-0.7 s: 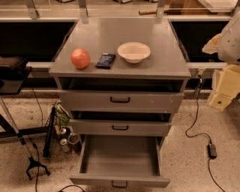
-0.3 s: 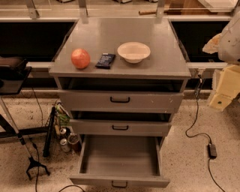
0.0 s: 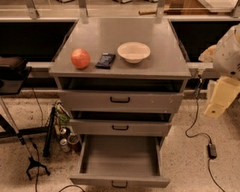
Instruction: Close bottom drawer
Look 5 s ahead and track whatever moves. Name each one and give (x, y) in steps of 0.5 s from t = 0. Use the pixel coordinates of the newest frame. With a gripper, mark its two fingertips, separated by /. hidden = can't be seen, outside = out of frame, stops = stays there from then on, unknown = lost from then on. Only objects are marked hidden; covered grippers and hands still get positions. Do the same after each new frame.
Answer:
robot gripper with yellow fingers: (200, 59)/(209, 116) (187, 91)/(192, 146) (172, 116)/(173, 166) (161, 133)/(157, 177) (157, 136)/(152, 178) (153, 149)/(148, 187) (151, 167)/(149, 190) (143, 181)/(146, 190) (138, 188)/(143, 190) (136, 188)/(139, 190) (137, 185)/(137, 190)

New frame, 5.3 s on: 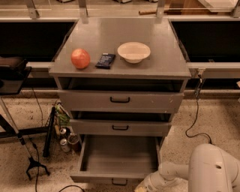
grey drawer with black handle: (120, 159) (120, 158) (120, 155) (120, 153) (120, 150) (120, 147) (120, 144) (120, 141) (120, 136) stops
robot gripper with yellow fingers: (138, 184)/(137, 190) (138, 182)/(137, 190) (138, 178)/(136, 185) (139, 174)/(136, 184) (139, 171)/(136, 180) (137, 166)/(133, 172) (136, 162)/(132, 168) (134, 156)/(128, 166) (138, 148)/(125, 167) stops

